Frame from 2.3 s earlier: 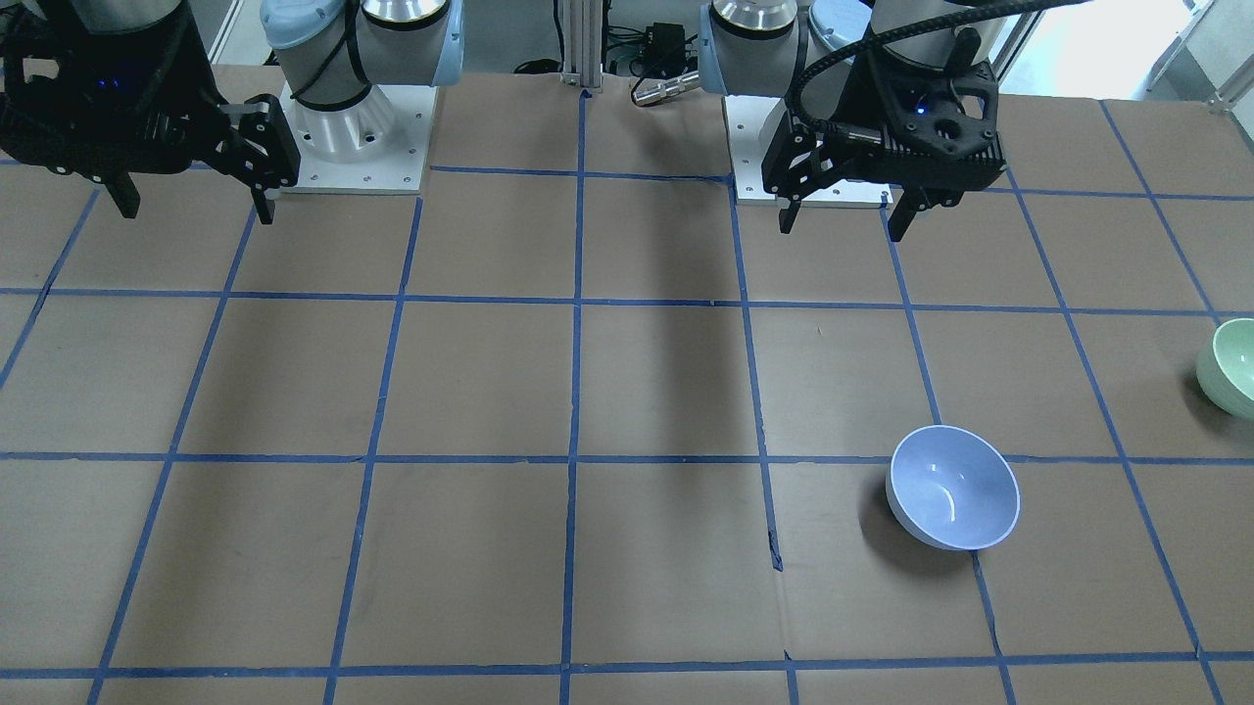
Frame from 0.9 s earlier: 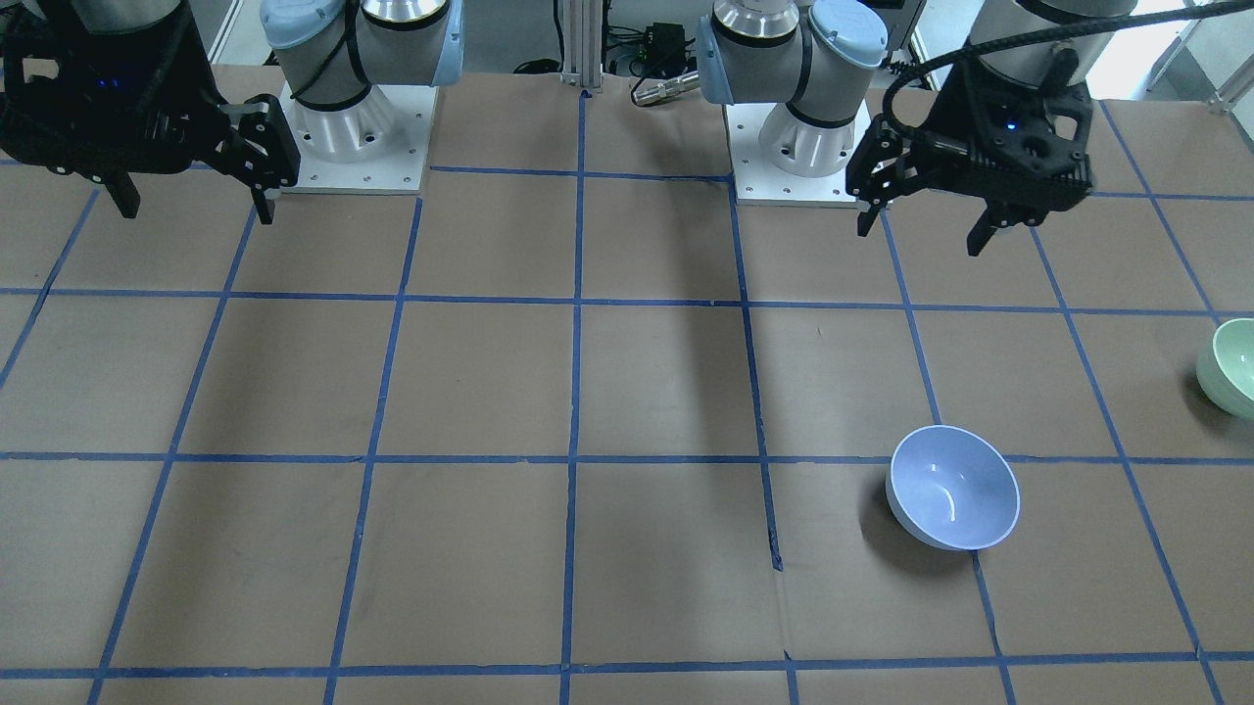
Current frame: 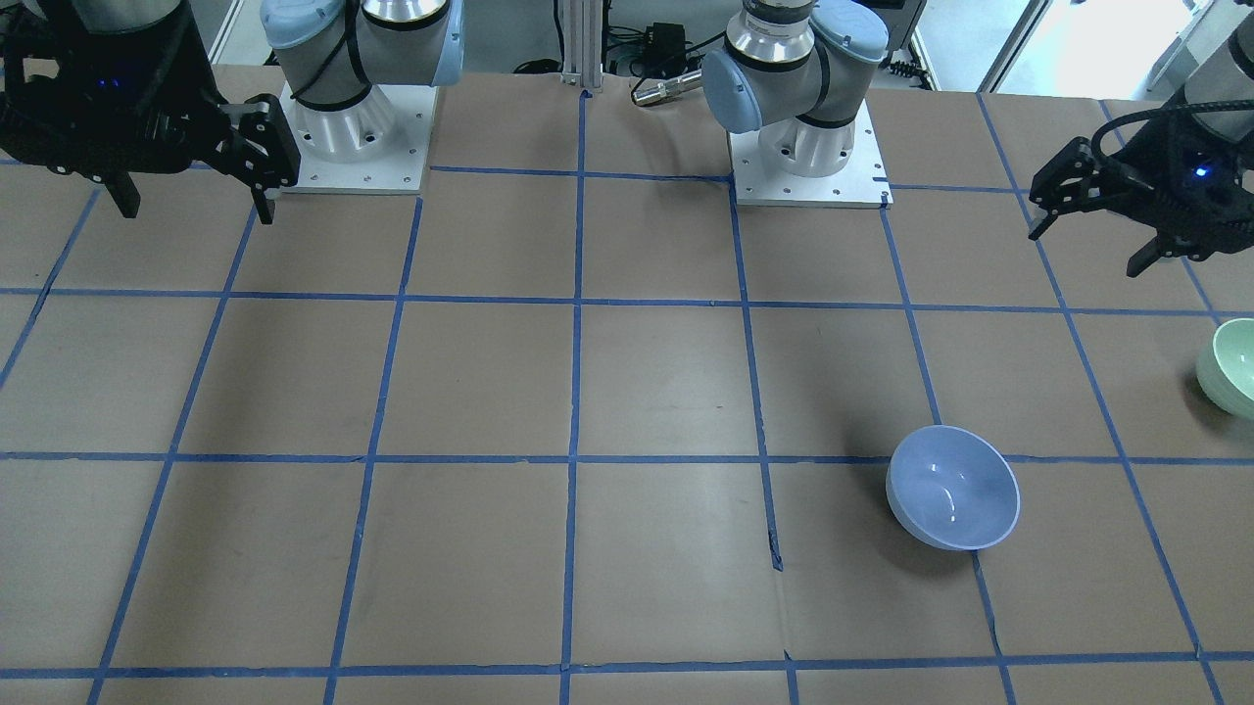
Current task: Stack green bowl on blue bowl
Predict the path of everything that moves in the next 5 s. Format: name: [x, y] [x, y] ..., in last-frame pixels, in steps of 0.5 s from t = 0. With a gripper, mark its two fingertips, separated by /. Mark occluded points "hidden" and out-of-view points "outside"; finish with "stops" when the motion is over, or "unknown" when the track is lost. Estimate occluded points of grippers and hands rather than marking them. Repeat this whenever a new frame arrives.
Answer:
robot's left gripper: [1125, 268]/[1034, 235] [1184, 257]/[1109, 214] [1215, 263]/[1153, 212] [1242, 280]/[1189, 230] outside/[1227, 263] outside/[1230, 299] [1247, 357]/[1214, 306] [1243, 354]/[1213, 310] [1232, 346]/[1215, 321] [1229, 337]/[1223, 327] [1227, 334]/[1226, 331]

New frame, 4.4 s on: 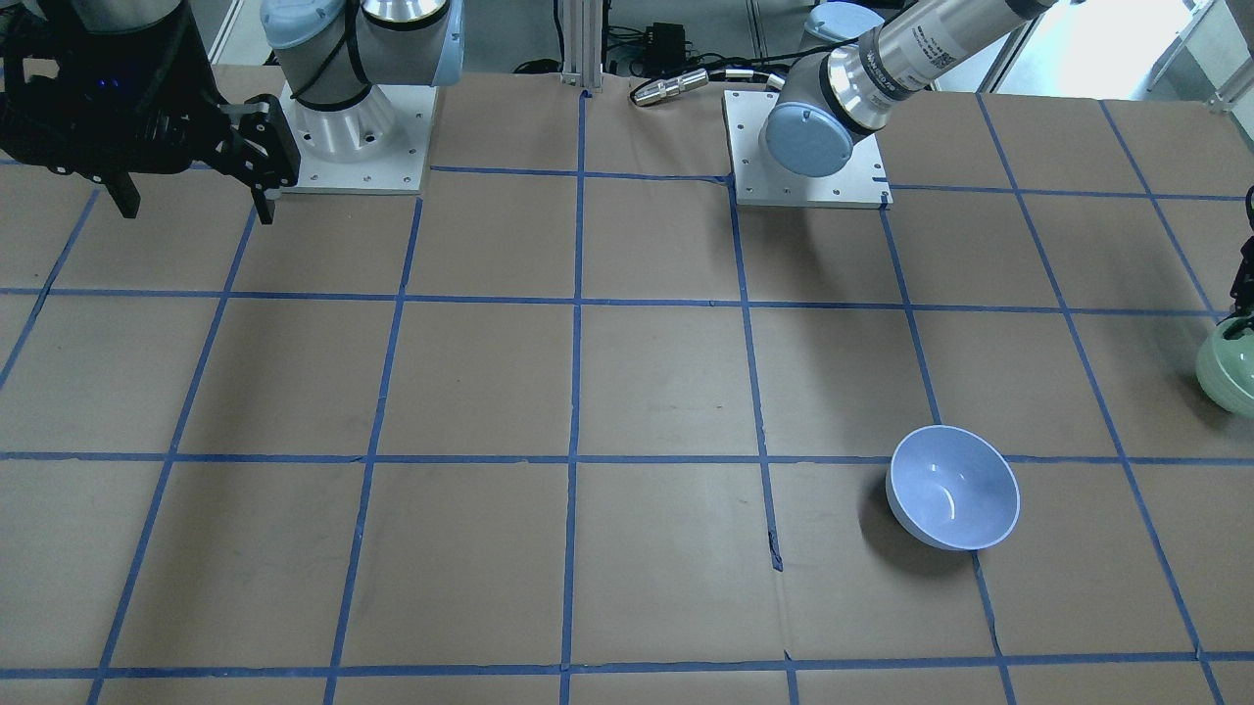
green bowl: [1252, 370] [1252, 369] [1252, 368] [1252, 368] [1252, 368] [1225, 395] [1183, 433] [1142, 470] [1055, 475] [999, 471] [990, 470]
robot's left gripper: [1230, 338]/[1221, 326] [1227, 334]/[1226, 331] [1227, 334]/[1225, 332] [1227, 334]/[1225, 331] [1234, 332]/[1233, 330] outside/[1252, 334] [1235, 380]/[1233, 377] [1090, 415]/[1089, 412] [983, 418]/[983, 415] [976, 408]/[975, 405] [968, 412]/[967, 408]

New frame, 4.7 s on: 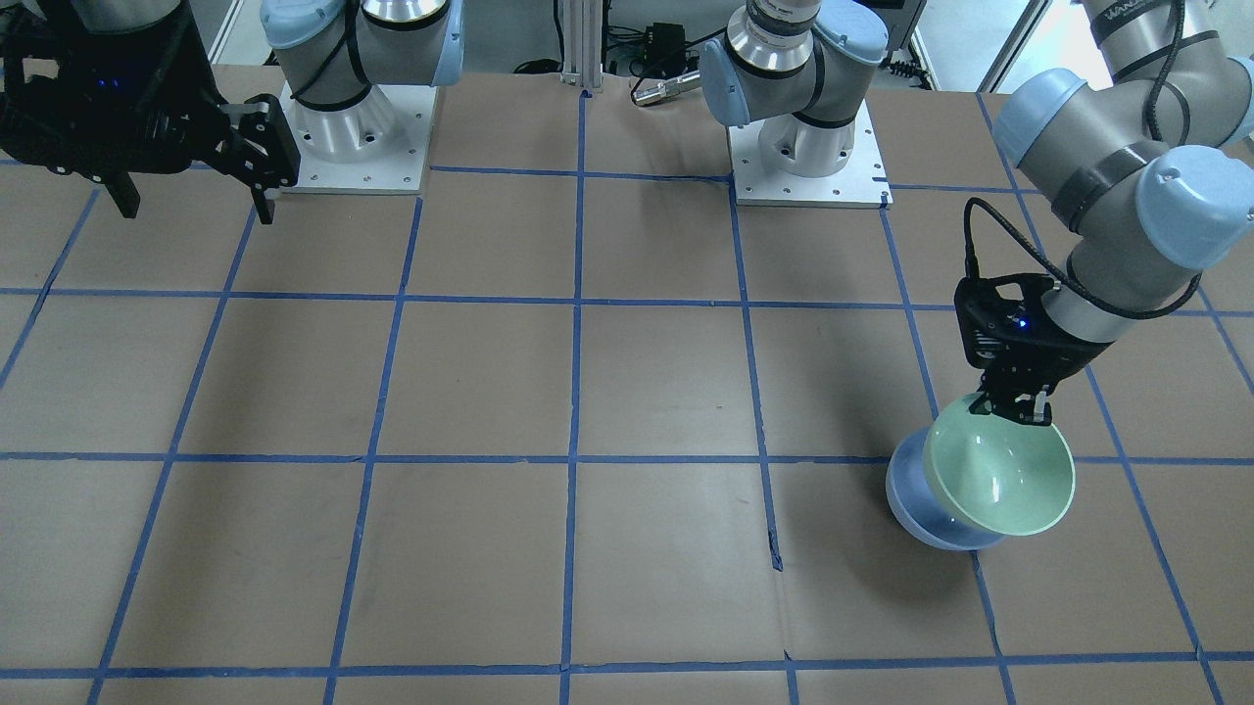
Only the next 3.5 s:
green bowl: [997, 468] [985, 472] [973, 476] [962, 480] stops
robot's left gripper: [974, 413]/[973, 409] [965, 408]/[965, 405] [968, 419]/[961, 393] [990, 416]/[958, 352] [966, 392]/[904, 330] [894, 336]/[810, 289] [891, 279]/[796, 257] [898, 229]/[802, 219]

